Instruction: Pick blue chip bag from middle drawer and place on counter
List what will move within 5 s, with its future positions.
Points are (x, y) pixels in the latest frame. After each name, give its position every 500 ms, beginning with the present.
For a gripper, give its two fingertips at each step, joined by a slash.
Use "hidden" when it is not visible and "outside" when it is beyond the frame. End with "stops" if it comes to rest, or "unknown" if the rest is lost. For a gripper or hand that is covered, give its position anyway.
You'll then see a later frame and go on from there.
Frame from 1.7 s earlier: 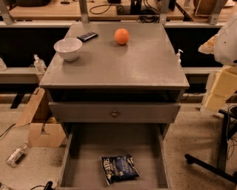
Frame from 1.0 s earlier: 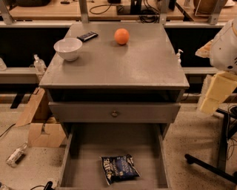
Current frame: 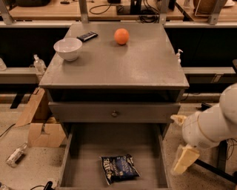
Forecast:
blue chip bag: (119, 169) (119, 169) (119, 169) (119, 169) (119, 169) (119, 169) (119, 169) (118, 169) (114, 171) (114, 171) (115, 172)
robot gripper: (174, 173)/(171, 117) (167, 171)/(170, 119) (162, 172)/(167, 123) (152, 179)/(158, 132) (137, 182)/(145, 140) (127, 181)/(136, 143) (119, 181)/(127, 148) (113, 179)/(119, 153) (108, 177)/(112, 159) (108, 175)/(112, 160) (109, 177)/(113, 162)

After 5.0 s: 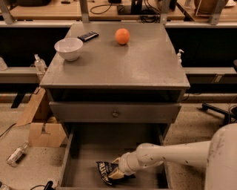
blue chip bag: (115, 172) (129, 135) (148, 108) (143, 114) (135, 124) (142, 114) (150, 91) (157, 65) (159, 47) (158, 48) (157, 49)
robot gripper: (109, 177)/(113, 162) (124, 138)/(130, 125) (140, 108)/(149, 95) (135, 115)/(143, 102) (128, 127)/(136, 114) (133, 116)/(141, 102) (140, 92)/(149, 77) (146, 67)/(156, 51) (149, 48)/(159, 33) (148, 49)/(158, 36) (147, 50)/(158, 38)

